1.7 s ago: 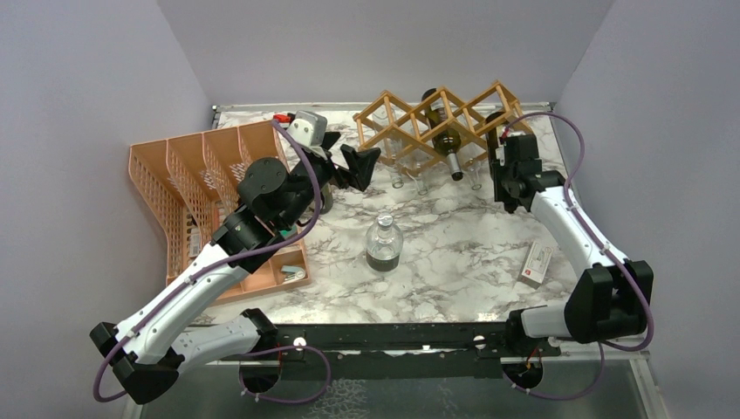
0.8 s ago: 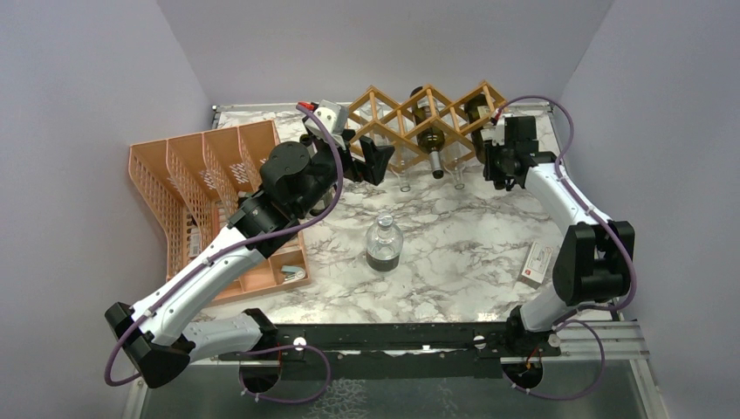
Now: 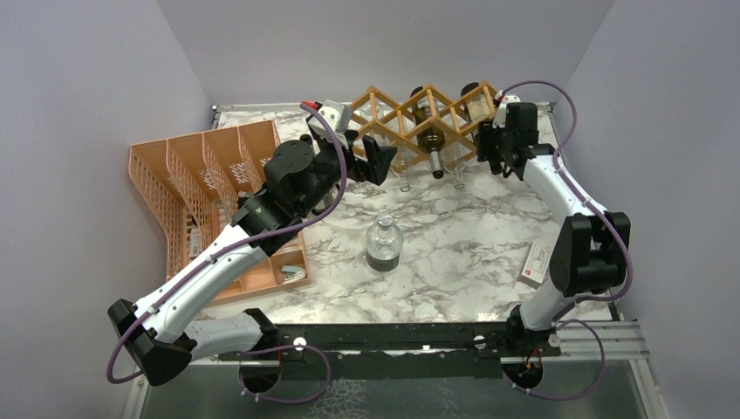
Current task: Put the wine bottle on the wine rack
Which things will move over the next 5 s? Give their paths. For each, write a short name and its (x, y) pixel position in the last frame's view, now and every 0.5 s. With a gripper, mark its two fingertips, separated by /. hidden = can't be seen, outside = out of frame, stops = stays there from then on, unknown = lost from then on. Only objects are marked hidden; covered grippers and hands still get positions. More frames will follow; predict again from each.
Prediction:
wide clear glass bottle: (384, 244) (384, 244) (384, 244) (384, 244) (384, 244) (384, 244) (381, 240) (368, 223) (372, 221) (377, 233) (375, 238)
robot's left gripper: (359, 133)/(396, 147) (357, 131)/(394, 146) (336, 128)/(376, 139) (305, 127)/(348, 133) (289, 127)/(333, 130) (290, 129)/(334, 132) (293, 129)/(337, 132) (295, 132)/(338, 135) (299, 136)/(342, 139) (328, 162)/(365, 169) (340, 190)/(372, 197)
robot's right gripper: (477, 152)/(496, 151) (482, 139)/(507, 139) (454, 152)/(471, 149) (408, 178)/(422, 168) (368, 216)/(383, 199) (376, 231)/(387, 218) (374, 223)/(382, 214) (354, 195)/(363, 187) (382, 216)/(392, 209) (399, 235)/(408, 228) (402, 263)/(410, 257)

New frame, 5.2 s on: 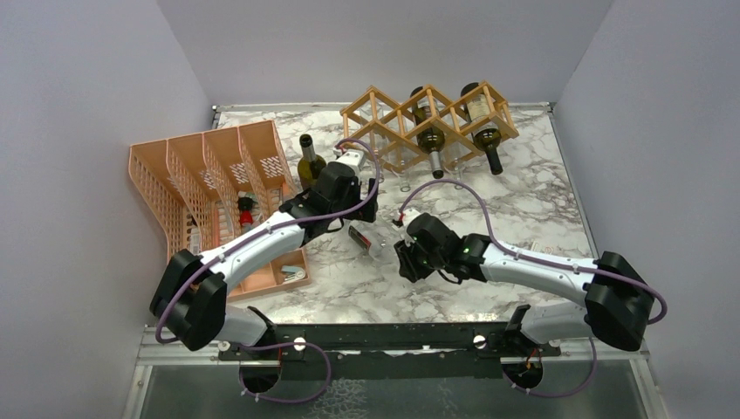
wide clear glass bottle: (375, 240) (377, 240) (376, 238) (373, 237) (375, 237) (381, 234) (387, 224) (394, 177) (400, 95) (393, 106) (398, 106)
robot's left gripper: (344, 199)/(376, 206) (349, 210)/(376, 216) (357, 209)/(376, 213) (360, 207)/(372, 210) (360, 206)/(370, 208) (353, 205)/(372, 209) (344, 187)/(367, 192) (306, 155)/(336, 158) (295, 162)/(327, 164) stops
robot's right gripper: (403, 270)/(411, 264) (404, 277)/(413, 272) (402, 278)/(415, 270) (394, 269)/(406, 261) (395, 268)/(403, 262) (405, 271)/(413, 265) (409, 263)/(417, 257) (406, 224)/(416, 218) (408, 140)/(420, 139) (399, 148)/(410, 147) (398, 143)/(409, 143)

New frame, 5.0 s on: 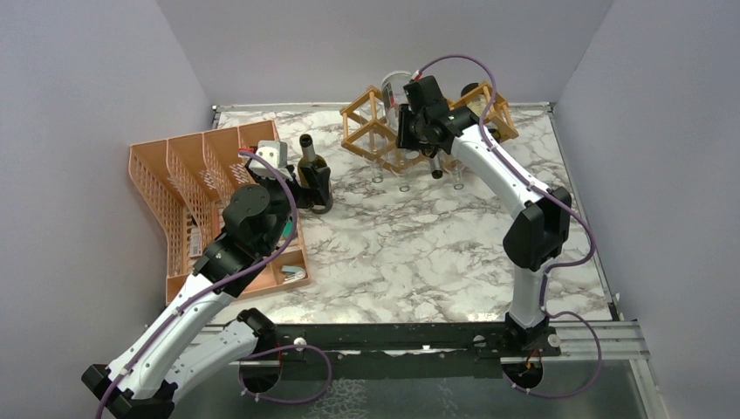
olive green wine bottle: (314, 181) (314, 181) (314, 181) (314, 181) (314, 181) (314, 181) (314, 181) (314, 181) (325, 185) (343, 192) (358, 200)
robot's left gripper: (293, 165)/(327, 168) (293, 166)/(327, 168) (293, 166)/(327, 168) (286, 161)/(321, 163) (248, 140)/(289, 139) (237, 142)/(279, 140) (238, 142)/(280, 140) (242, 142)/(284, 140) (247, 144)/(289, 142) (282, 151)/(321, 153) (320, 181)/(352, 195)
robot's right gripper: (398, 143)/(409, 144) (398, 141)/(409, 142) (391, 130)/(412, 133) (398, 110)/(422, 111) (332, 142)/(353, 129) (293, 148)/(313, 133) (293, 148)/(304, 137) (295, 148)/(304, 140) (308, 155)/(315, 148) (347, 183)/(354, 176) (369, 187)/(377, 181)

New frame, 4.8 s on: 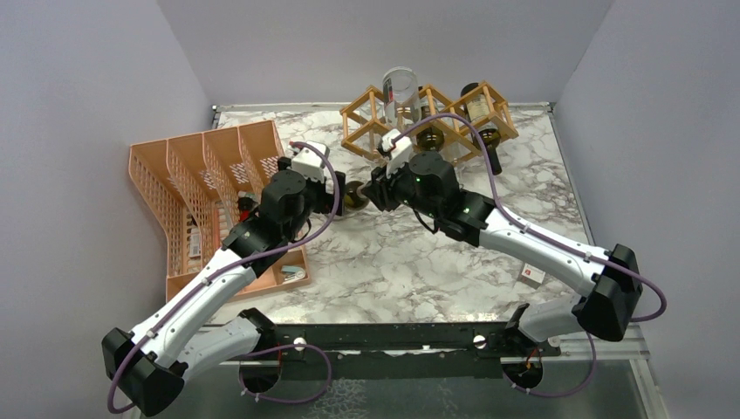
olive green wine bottle: (353, 196) (366, 206) (377, 217) (384, 229) (383, 234) (384, 230) (385, 227) (382, 219) (376, 203) (373, 198) (371, 197)
robot's left gripper: (310, 175)/(344, 185) (333, 189)/(361, 209) (336, 189)/(363, 209) (341, 193)/(368, 208) (343, 192)/(372, 200) (356, 203)/(374, 232) (381, 209)/(387, 244) (384, 211)/(387, 239) (383, 200)/(383, 226) (380, 185)/(375, 207) (382, 187)/(376, 208)
robot's right gripper: (363, 188)/(371, 182) (374, 188)/(382, 182) (385, 196)/(393, 190) (413, 231)/(421, 225) (417, 259)/(424, 254) (411, 235)/(419, 230) (410, 236)/(419, 231) (409, 239)/(424, 231) (403, 232)/(423, 218) (400, 244)/(418, 230) (393, 247)/(408, 235)

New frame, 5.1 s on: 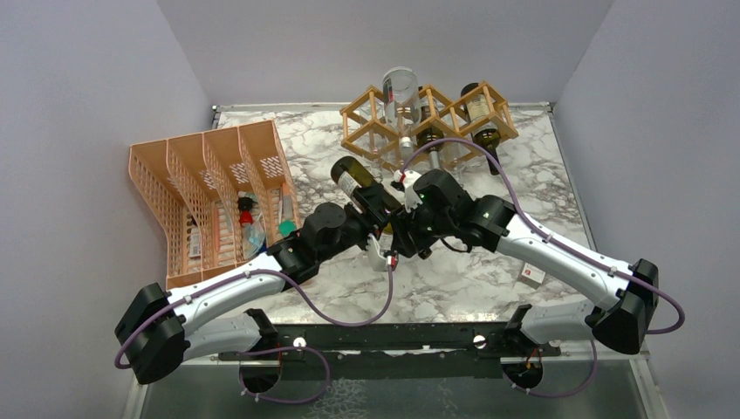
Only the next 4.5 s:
olive green wine bottle: (371, 197) (369, 195) (392, 135) (449, 84) (462, 94) (460, 107) stops
robot's left gripper: (382, 187)/(376, 208) (381, 183)/(375, 210) (373, 172)/(376, 201) (337, 159)/(372, 183) (361, 193)/(392, 212) (361, 215)/(392, 229) (356, 205)/(389, 219) (354, 190)/(388, 206) (318, 155)/(359, 171) (275, 144)/(321, 157)
robot's right gripper: (393, 249)/(408, 237) (397, 243)/(404, 238) (413, 198)/(423, 193) (451, 132)/(462, 130) (465, 138)/(475, 137) (460, 148)/(469, 148) (460, 153)/(470, 153) (464, 142)/(491, 143) (491, 174)/(519, 180) (530, 183)/(560, 190)

